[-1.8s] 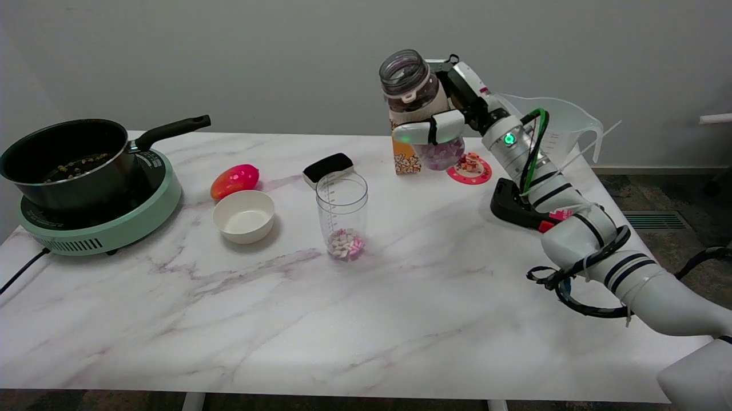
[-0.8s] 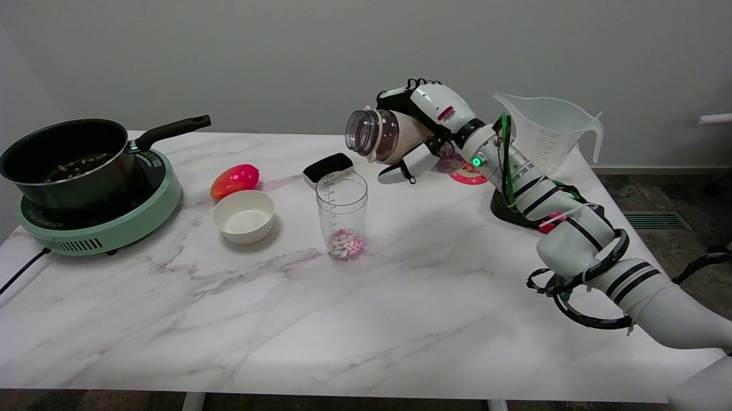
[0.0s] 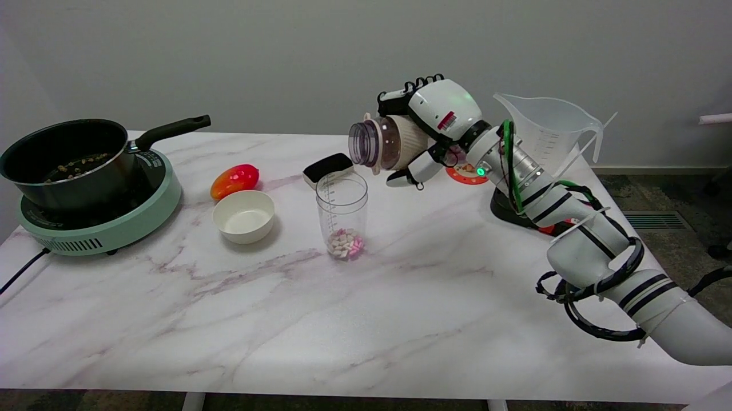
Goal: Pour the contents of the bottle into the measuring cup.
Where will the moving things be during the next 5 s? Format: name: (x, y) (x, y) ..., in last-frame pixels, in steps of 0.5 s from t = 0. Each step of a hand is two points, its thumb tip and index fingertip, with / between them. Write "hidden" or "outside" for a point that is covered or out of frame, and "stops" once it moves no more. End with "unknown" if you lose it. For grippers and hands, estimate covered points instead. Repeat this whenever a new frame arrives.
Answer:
clear bottle with pink sleeve: (408, 142) (405, 142) (403, 142) (403, 143) (403, 139) (401, 134) (398, 131) (397, 131) (394, 129) (393, 126) (392, 123)
five-fingered robot hand: (389, 182)/(376, 116) (387, 183)/(368, 118) (388, 184)/(365, 120) (391, 186)/(364, 122) (393, 184)/(362, 121) (392, 180)/(357, 118) (391, 177)/(353, 116) (391, 178)/(350, 117) (389, 176)/(344, 116) (388, 172)/(340, 114) (388, 168)/(338, 112)

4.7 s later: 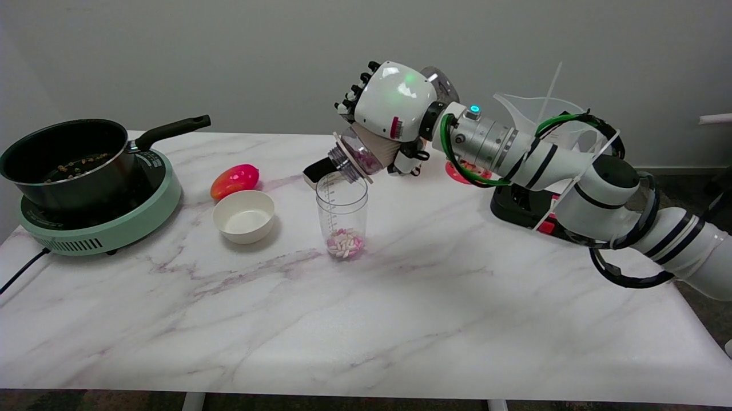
clear bottle with pink sleeve: (392, 124) (392, 121) (391, 118) (390, 115) (391, 113) (392, 112) (389, 112) (387, 112) (383, 112) (377, 111) (373, 111)
five-fingered robot hand: (388, 170)/(339, 113) (388, 167)/(337, 111) (389, 163)/(336, 109) (390, 160)/(335, 107) (393, 158)/(336, 107) (395, 156)/(337, 106) (393, 156)/(333, 108) (391, 156)/(329, 110) (388, 156)/(325, 111) (385, 155)/(318, 113) (382, 154)/(314, 115)

